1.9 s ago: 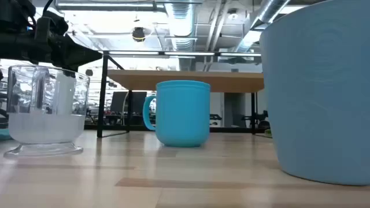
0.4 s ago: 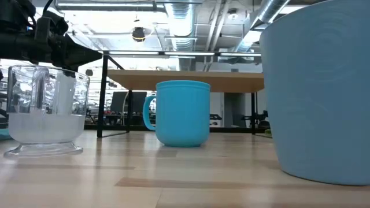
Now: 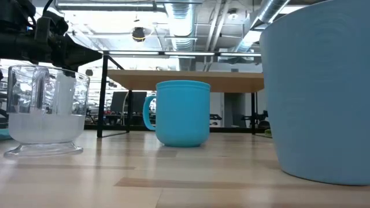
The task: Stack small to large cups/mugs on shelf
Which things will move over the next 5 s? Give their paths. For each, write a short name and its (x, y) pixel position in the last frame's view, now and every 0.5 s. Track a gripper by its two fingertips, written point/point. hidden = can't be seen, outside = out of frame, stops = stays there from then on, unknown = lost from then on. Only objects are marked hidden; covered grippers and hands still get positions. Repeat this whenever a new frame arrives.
robot's left gripper: (101, 56)/(101, 56) (101, 55)/(101, 55) (101, 55)/(101, 55) (102, 56)/(102, 56) (102, 56)/(102, 56) (102, 52)/(101, 44) (95, 9)/outside outside outside outside outside
robot's right gripper: (281, 31)/(279, 33) (281, 31)/(279, 33) (281, 31)/(279, 33) (281, 18)/(279, 22) (278, 22)/(276, 26) (277, 24)/(276, 30) outside outside outside outside/(301, 6) outside/(299, 12)

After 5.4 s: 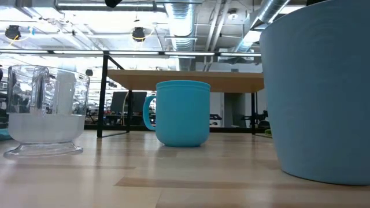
red textured translucent cup: hidden hidden hidden hidden hidden hidden (301, 17) (250, 25) (246, 45) (245, 54) (247, 55)
robot's right gripper: (295, 14)/(296, 26) (305, 24)/(306, 36) (301, 42)/(300, 52) (305, 65)/(303, 74) (306, 74)/(305, 77) (307, 70)/(307, 71) (283, 19)/(283, 20) (244, 16)/(244, 16) (240, 38)/(240, 39) (241, 42)/(241, 42) (242, 45)/(242, 46)

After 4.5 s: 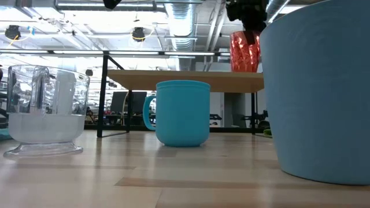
robot's left gripper: outside outside outside outside outside outside outside outside outside (111, 3)/outside (106, 10)/outside
robot's right gripper: (241, 42)/(241, 42) (242, 45)/(242, 46) (241, 46)/(242, 47) (240, 46)/(241, 47) (238, 44)/(239, 47) (231, 12)/(233, 18) outside outside outside outside outside

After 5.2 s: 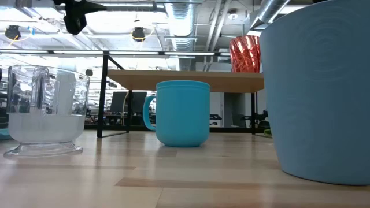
gray-blue plastic cup: (325, 92) (325, 92) (325, 92) (325, 92) (322, 91) (319, 87) (275, 38) hidden hidden hidden hidden
robot's left gripper: (106, 8)/outside (104, 4)/outside outside outside outside outside outside outside stops
robot's right gripper: outside outside (305, 8)/(300, 32) (286, 43)/(285, 66) (284, 53)/(282, 69) (286, 61)/(285, 62) (266, 22)/(265, 22) outside outside outside outside

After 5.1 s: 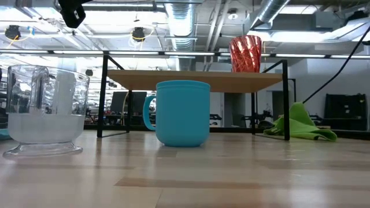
gray-blue plastic cup: hidden hidden hidden hidden (207, 37) (208, 44) (209, 50) (210, 54) stops
robot's right gripper: outside outside outside (202, 11)/(202, 11) (206, 29)/(206, 29) (207, 30)/(207, 30) (208, 42)/(208, 42) (209, 43)/(209, 44) stops

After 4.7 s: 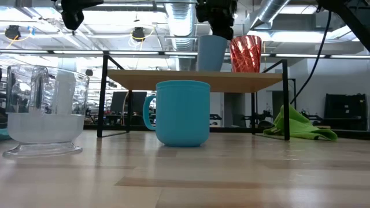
robot's right gripper: (209, 45)/(209, 45) (209, 45)/(209, 45) (209, 44)/(209, 45) (209, 44)/(209, 45) (209, 44)/(209, 45) (209, 44)/(210, 46) (209, 45)/(210, 46) (210, 44)/(211, 46) (209, 31)/(210, 33) outside outside

